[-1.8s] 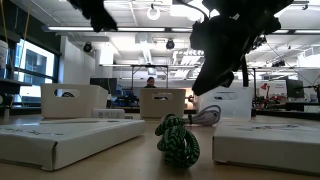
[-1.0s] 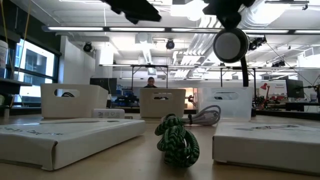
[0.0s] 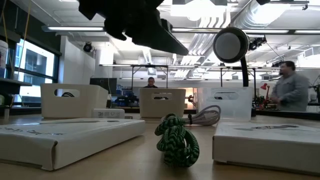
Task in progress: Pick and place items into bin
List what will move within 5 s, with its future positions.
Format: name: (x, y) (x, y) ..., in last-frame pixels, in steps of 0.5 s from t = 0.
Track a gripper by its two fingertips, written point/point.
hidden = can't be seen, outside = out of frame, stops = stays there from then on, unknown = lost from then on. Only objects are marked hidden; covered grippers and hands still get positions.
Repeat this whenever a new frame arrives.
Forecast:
gray coiled cable: (193, 118) (193, 118) (193, 118) (193, 118) (193, 118) (192, 118) (192, 118) (192, 118) (186, 117) (183, 71) (165, 47)
robot's left gripper: (188, 43)/(185, 41) (206, 60)/(205, 60) (196, 83)/(194, 81) (191, 104)/(193, 104) (192, 103)/(195, 102) (192, 107)/(193, 107) (189, 112)/(188, 112) (186, 115)/(186, 115) (182, 111)/(181, 111) (189, 61)/(189, 61) (155, 45)/(154, 45)

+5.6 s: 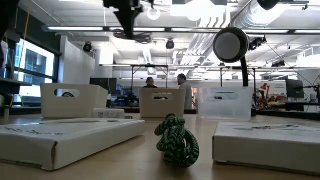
gray coiled cable: (133, 37) (104, 53) (84, 79) (83, 80) hidden hidden hidden hidden hidden hidden hidden
robot's left gripper: (130, 33)/(130, 33) (103, 52)/(103, 52) (82, 76)/(82, 76) (82, 76)/(82, 77) (81, 76)/(81, 77) (113, 35)/(107, 32) outside outside outside outside outside
robot's right gripper: outside outside outside outside outside outside outside/(237, 8) outside/(219, 4) (190, 23)/(193, 41) (177, 76)/(185, 86) (175, 94)/(187, 104)

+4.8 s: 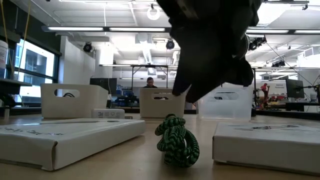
green braided cable: (177, 141) (177, 141) (177, 141) (184, 138) (179, 130) (168, 121) (158, 120) (158, 120) (158, 120) (158, 120) (159, 116)
flat white box: (269, 145) (269, 145) (269, 145) (270, 145) (283, 141) (299, 135) stops
robot's left gripper: outside outside outside outside outside outside outside (126, 29)/(117, 31) (142, 70)/(131, 73) (144, 96)/(132, 100) (145, 106)/(136, 109)
robot's right gripper: (176, 94)/(186, 102) (173, 97)/(190, 109) (173, 109)/(191, 119) (171, 123)/(185, 130) (160, 118)/(161, 119) (141, 106)/(142, 106) (134, 65)/(139, 72) outside/(175, 5) outside outside outside

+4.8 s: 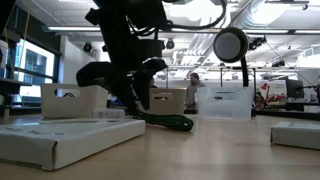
green braided cable: (158, 120) (159, 111) (160, 101) (140, 78) (105, 52) (88, 65) (80, 80) hidden hidden hidden hidden
robot's left gripper: (147, 101)/(137, 104) (143, 111)/(138, 113) (142, 106)/(142, 106) (135, 65)/(135, 65) (90, 44)/(90, 44) (73, 73)/(73, 73) (74, 75)/(74, 75) (70, 75)/(75, 75) (90, 33)/(82, 24) outside outside

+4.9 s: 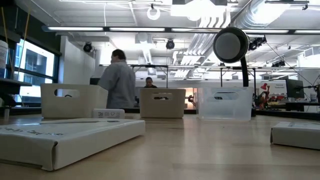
robot's right gripper: outside outside outside outside outside outside/(225, 0) outside/(225, 0) outside stops

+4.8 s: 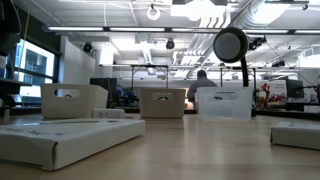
red wall charger: hidden hidden hidden hidden hidden (130, 25) (151, 39) (158, 67) (161, 86) (160, 87) hidden
robot's left gripper: outside outside outside outside (29, 57)/(21, 53) (128, 19)/(128, 17) (157, 30)/(158, 32) (163, 63)/(162, 65) (165, 80)/(163, 82) (165, 82)/(163, 84) (167, 77)/(163, 80)
robot's right gripper: outside outside outside outside outside outside outside outside/(227, 3) outside/(221, 1) stops

